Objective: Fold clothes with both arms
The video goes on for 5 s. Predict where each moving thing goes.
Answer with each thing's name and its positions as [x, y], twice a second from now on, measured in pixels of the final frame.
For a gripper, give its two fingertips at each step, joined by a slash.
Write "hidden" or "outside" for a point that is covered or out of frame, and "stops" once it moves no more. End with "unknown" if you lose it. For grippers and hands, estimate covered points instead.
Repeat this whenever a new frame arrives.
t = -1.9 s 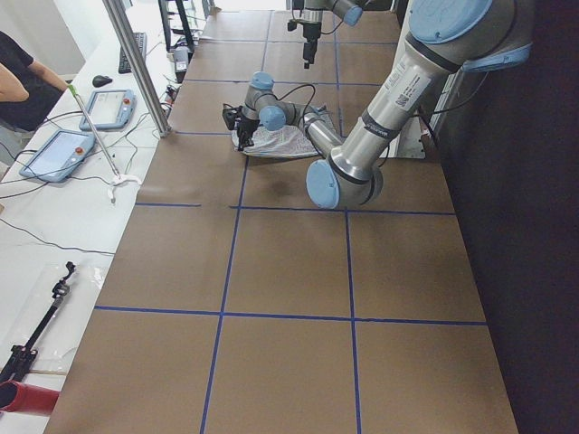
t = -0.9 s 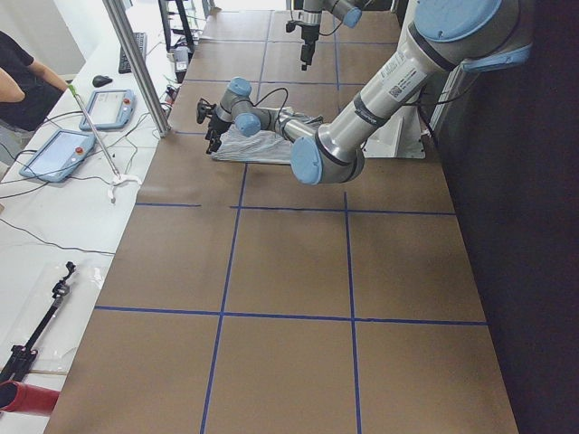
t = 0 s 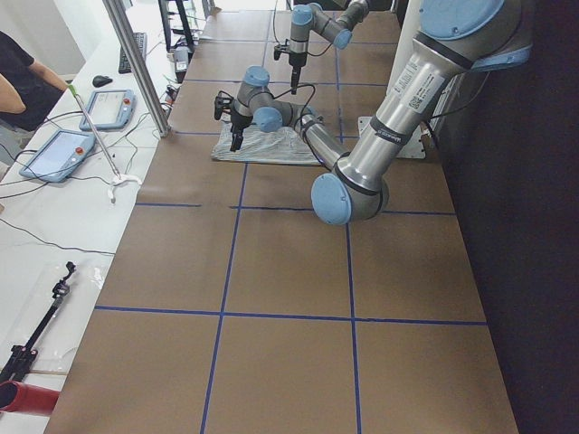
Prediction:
robot's left gripper: [231, 152]/[232, 135] [256, 142]/[257, 125] stops
robot's right gripper: [294, 95]/[297, 86] [300, 117]/[300, 105] [307, 127]/[305, 113] [309, 125]/[307, 111] [311, 126]/[308, 111] [312, 124]/[309, 109] [313, 118]/[310, 103] [306, 107]/[303, 93] [294, 114]/[291, 99] [291, 119]/[287, 104] [292, 121]/[288, 105]

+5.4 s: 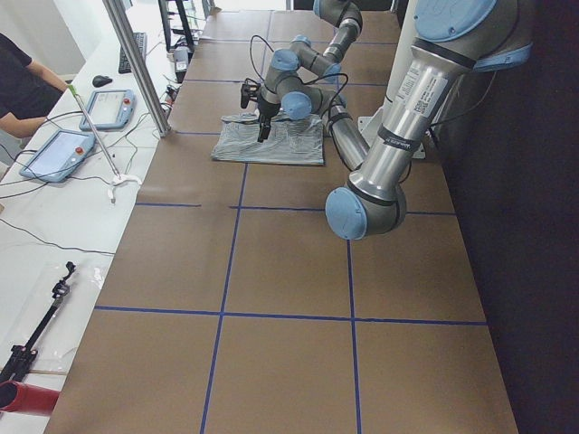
robot's left gripper: [260, 142]/[261, 124] [260, 140]/[261, 122] [260, 139]/[261, 121] [256, 140]/[258, 122] [253, 141]/[255, 123] [253, 141]/[255, 123] [253, 141]/[256, 123] [253, 140]/[255, 122] [268, 140]/[266, 122] [313, 149]/[304, 134] [324, 165]/[313, 152]
robot's right gripper: [292, 120]/[288, 105] [284, 108]/[280, 93] [273, 104]/[269, 89] [256, 116]/[252, 102] [254, 120]/[250, 105] [257, 121]/[253, 107] [254, 116]/[251, 102] [246, 99]/[242, 85] [253, 94]/[252, 83] [277, 92]/[279, 83] [285, 94]/[287, 84]

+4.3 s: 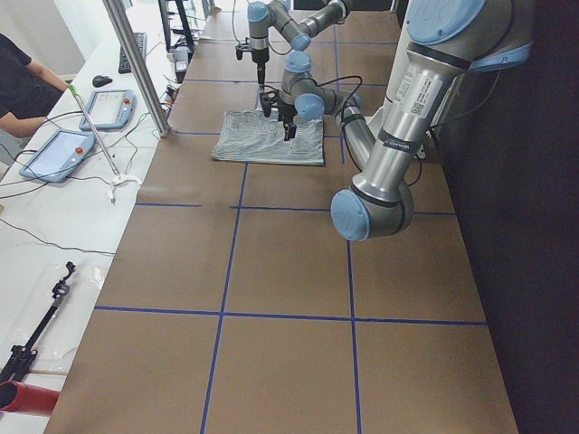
robot's left gripper: [296, 143]/[289, 125] [323, 158]/[312, 145] [324, 167]/[313, 155] [325, 167]/[315, 156] [324, 167]/[316, 158] [323, 167]/[317, 160] [320, 163]/[320, 163] [320, 158]/[320, 158] stops
robot's right gripper: [268, 92]/[269, 82] [283, 93]/[285, 83] [286, 94]/[288, 85] [286, 95]/[288, 85] [286, 95]/[288, 85] [286, 95]/[288, 85] [286, 95]/[288, 85] [287, 94]/[291, 84] [298, 102]/[306, 93] [304, 116]/[316, 108] [307, 129]/[320, 119]

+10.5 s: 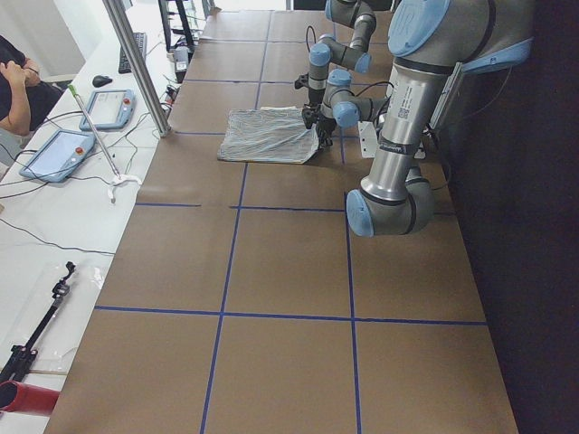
robot's left gripper: [321, 150]/[321, 150] [342, 146]/[342, 145] [338, 139]/[338, 138] [310, 143]/[310, 142] [302, 142]/[302, 141] [259, 147]/[258, 145] [231, 160]/[227, 146] [238, 158]/[234, 139] [245, 160]/[242, 142] [251, 167]/[248, 151] [248, 169]/[245, 158]
robot's right gripper: [316, 123]/[317, 122] [328, 118]/[329, 117] [325, 116]/[326, 115] [304, 116]/[305, 116] [291, 118]/[292, 118] [260, 119]/[262, 118] [232, 113]/[243, 107] [234, 109]/[244, 100] [239, 101]/[246, 91] [237, 82]/[244, 74] [238, 76]/[245, 69]

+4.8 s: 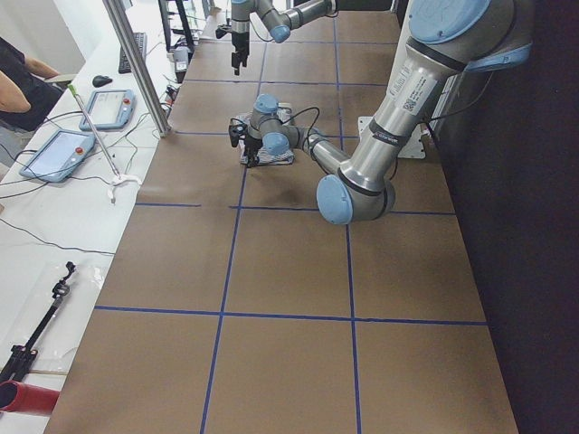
robot's left gripper: [250, 169]/[247, 155] [246, 168]/[244, 159] [246, 163]/[246, 163] [241, 159]/[240, 158] [231, 161]/[231, 161] [225, 165]/[224, 152] [208, 172]/[211, 153] [205, 215]/[216, 194] [227, 274]/[245, 250] [233, 297]/[252, 270] [245, 318]/[259, 289]
robot's right gripper: [238, 77]/[245, 69] [239, 76]/[245, 68] [240, 76]/[247, 68] [240, 76]/[247, 68] [241, 76]/[248, 68] [238, 70]/[245, 63] [238, 45]/[242, 39] [258, 21]/[257, 13] [284, 3]/outside outside outside

